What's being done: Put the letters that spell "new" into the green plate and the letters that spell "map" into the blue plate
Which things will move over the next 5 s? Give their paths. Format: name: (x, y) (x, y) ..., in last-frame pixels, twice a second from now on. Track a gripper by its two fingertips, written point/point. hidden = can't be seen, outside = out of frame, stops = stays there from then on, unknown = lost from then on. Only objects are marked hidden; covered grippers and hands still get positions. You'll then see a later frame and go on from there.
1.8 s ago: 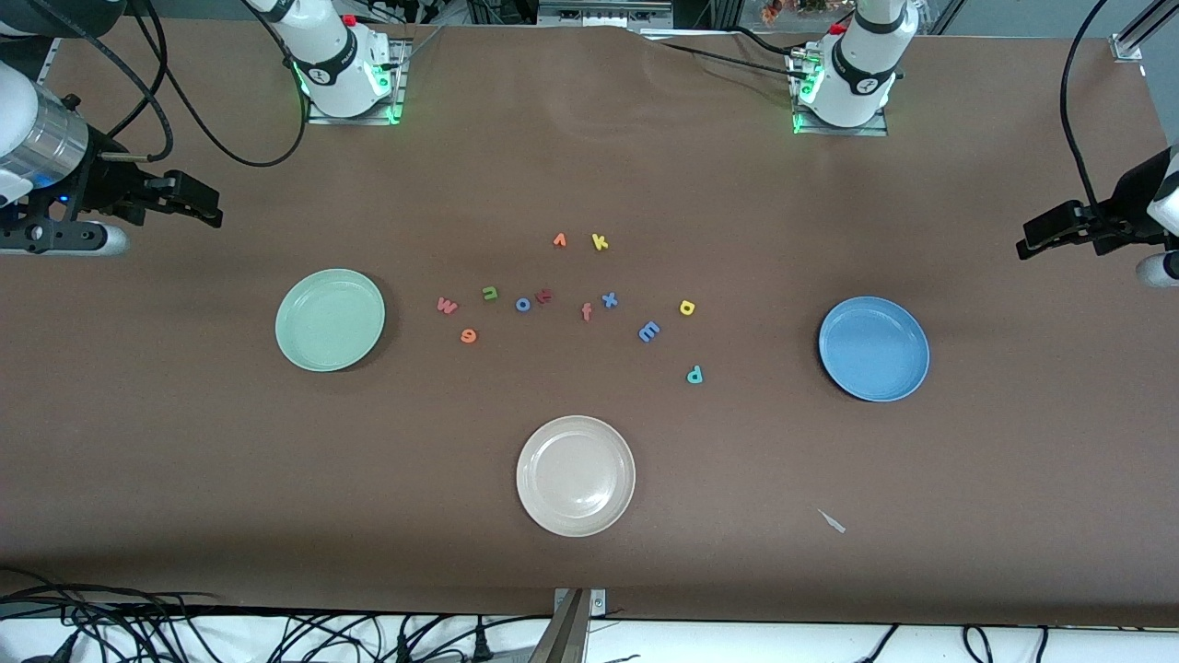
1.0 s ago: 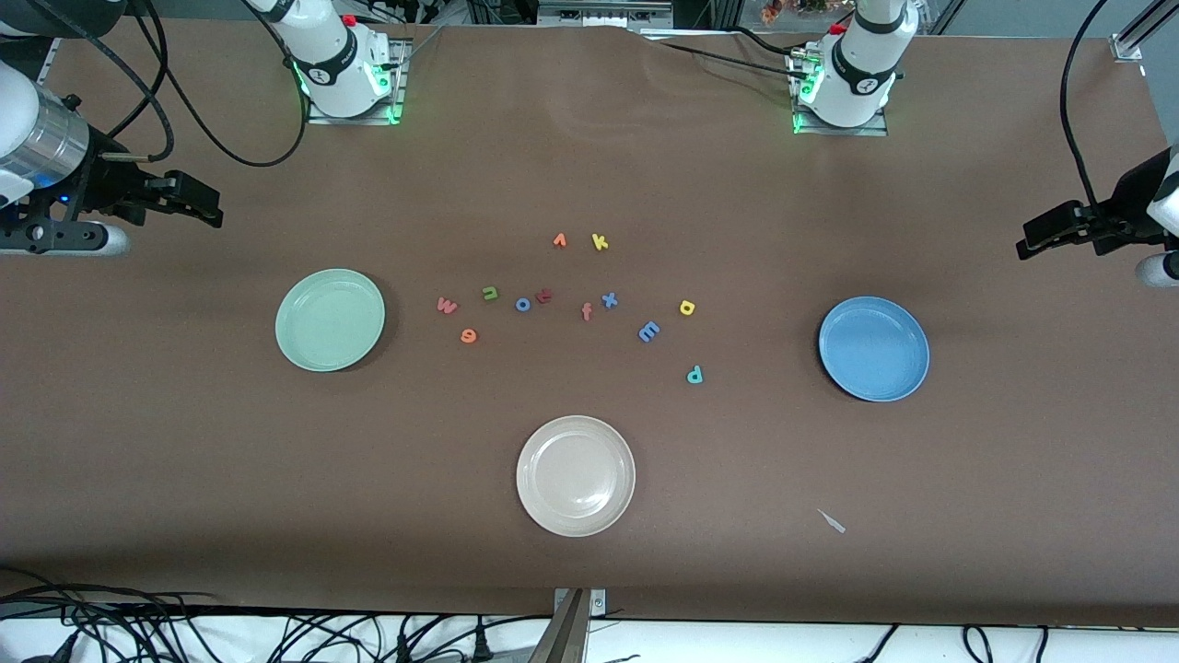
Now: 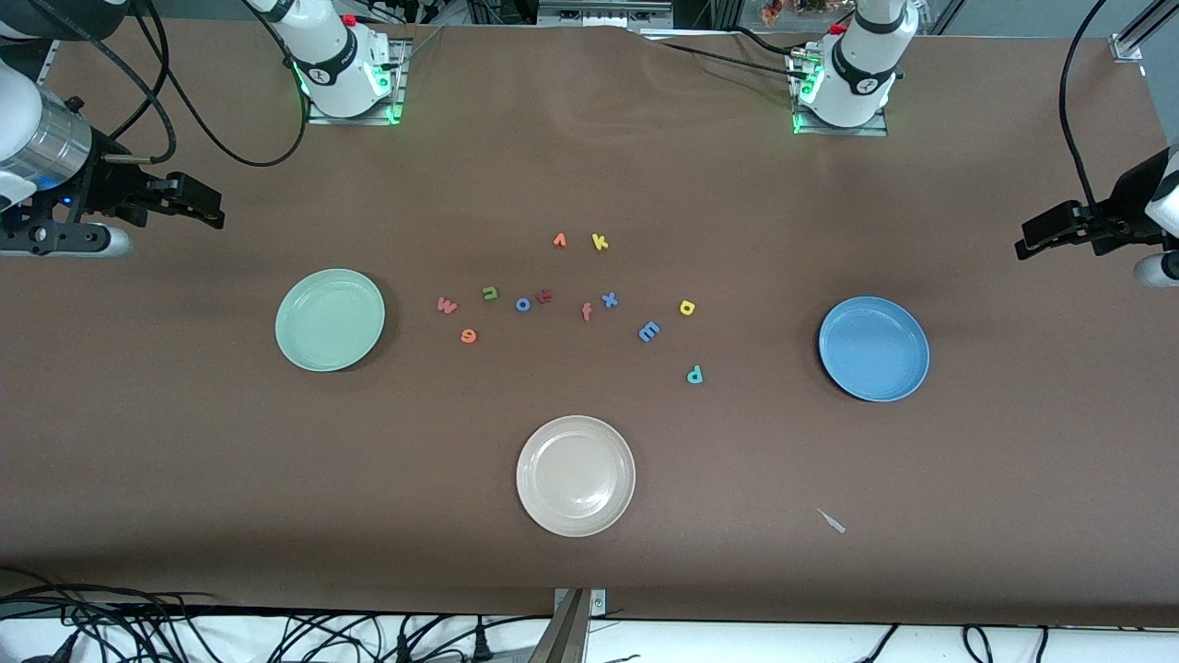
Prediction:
robot's left gripper: (1018, 252)/(1090, 248) (1011, 256)/(1082, 253) (973, 289)/(1040, 287) (835, 340)/(893, 346) (715, 359)/(768, 359) (681, 380)/(729, 371) (670, 380)/(713, 372) (670, 376)/(704, 370) (679, 377)/(698, 373) (691, 377)/(705, 374) (786, 365)/(802, 366)
robot's right gripper: (149, 221)/(219, 222) (176, 229)/(245, 231) (243, 259)/(308, 262) (282, 279)/(344, 280) (376, 288)/(429, 289) (414, 274)/(459, 282) (427, 290)/(468, 300) (423, 300)/(462, 309) (431, 301)/(468, 310) (433, 303)/(468, 311) (439, 311)/(461, 316)

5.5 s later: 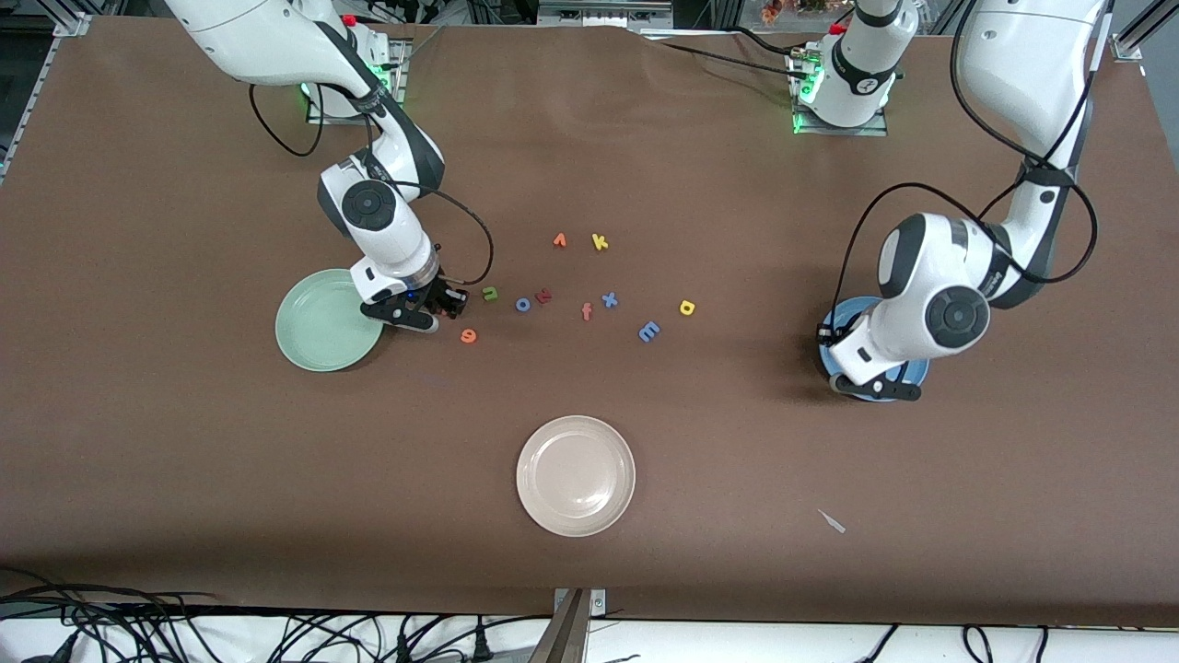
red letter w: (440, 309) (397, 315) (345, 333) (341, 333) (341, 333) (341, 333) (341, 333) (341, 333) (341, 333) hidden (341, 333)
orange letter e: (468, 335) (468, 335) (468, 335) (468, 335) (468, 335) (468, 335) (468, 335) (468, 335) hidden hidden (308, 320)
robot's left gripper: (829, 342)/(845, 344) (848, 329)/(868, 331) (793, 324)/(841, 317) (718, 318)/(756, 293) (667, 302)/(695, 268) (673, 316)/(694, 281) (676, 317)/(688, 295) (691, 314)/(698, 303) (753, 318)/(765, 310) (845, 333)/(861, 332) (851, 343)/(884, 346)
robot's right gripper: (435, 311)/(453, 315) (392, 315)/(411, 318) (320, 321)/(350, 324) (381, 309)/(418, 317) (436, 325)/(470, 337) (447, 327)/(481, 338) (450, 331)/(481, 341) (456, 333)/(481, 341) (458, 338)/(473, 343) (416, 343)/(431, 346) (315, 316)/(337, 318)

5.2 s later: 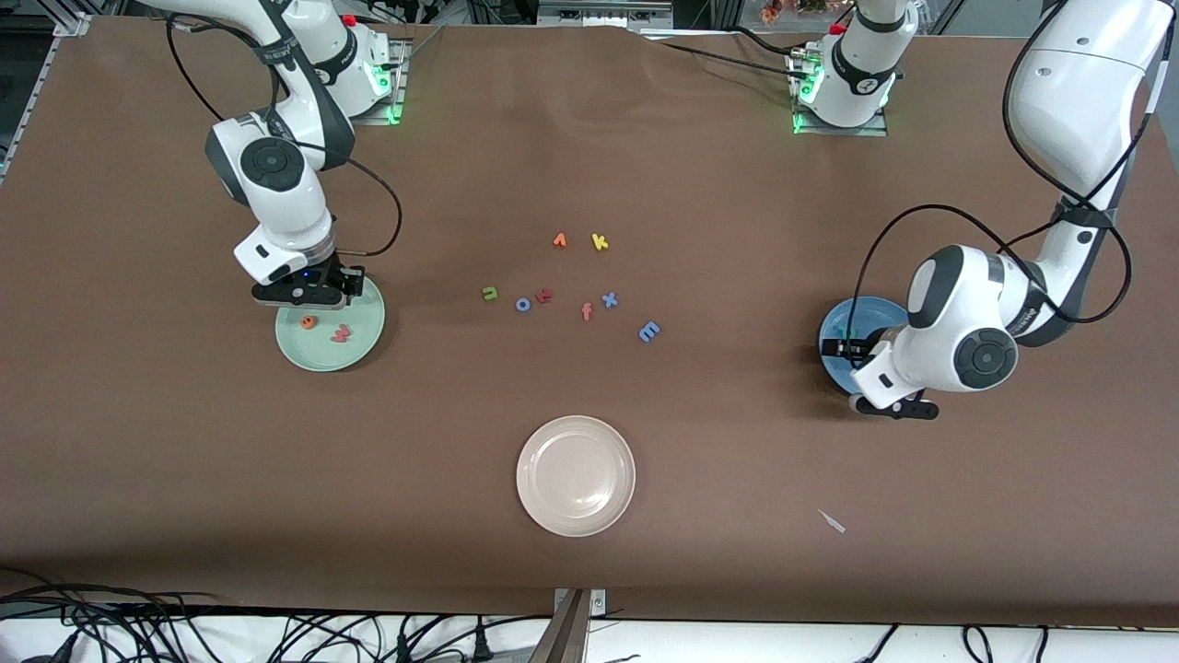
robot's left gripper: (831, 348)/(876, 352) (723, 338)/(770, 355) (649, 325)/(693, 348) (637, 321)/(678, 344) (631, 314)/(671, 337) (635, 319)/(671, 337) (635, 324)/(669, 340) (639, 328)/(661, 338) (645, 333)/(657, 338) (714, 344)/(728, 349) (829, 332)/(842, 339)
robot's right gripper: (310, 300)/(346, 303) (387, 282)/(425, 293) (458, 280)/(492, 295) (467, 281)/(499, 297) (469, 285)/(500, 302) (475, 290)/(500, 304) (479, 293)/(498, 303) (482, 294)/(495, 302) (477, 305)/(490, 312) (419, 314)/(434, 320) (314, 301)/(341, 305)

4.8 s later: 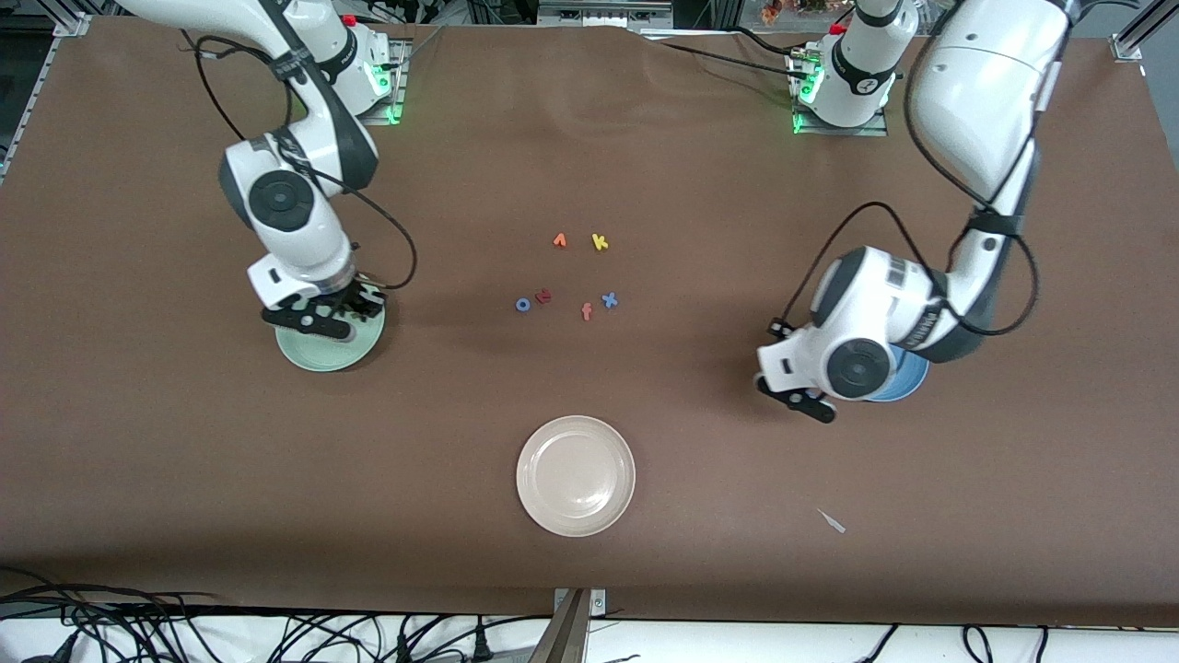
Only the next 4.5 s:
robot's left gripper: (795, 334)/(809, 341) (874, 333)/(887, 340) (883, 327)/(923, 349) (961, 322)/(1017, 342) (1013, 318)/(1081, 332) (998, 296)/(1059, 287) (1018, 263)/(1087, 255) (988, 253)/(1059, 248) stops
robot's right gripper: (343, 313)/(361, 317) (292, 286)/(342, 294) (268, 272)/(328, 281) (152, 244)/(220, 247) (143, 233)/(212, 238) (152, 229)/(221, 233) (141, 220)/(211, 224) (137, 210)/(208, 214) (138, 210)/(208, 214) (146, 210)/(217, 213)

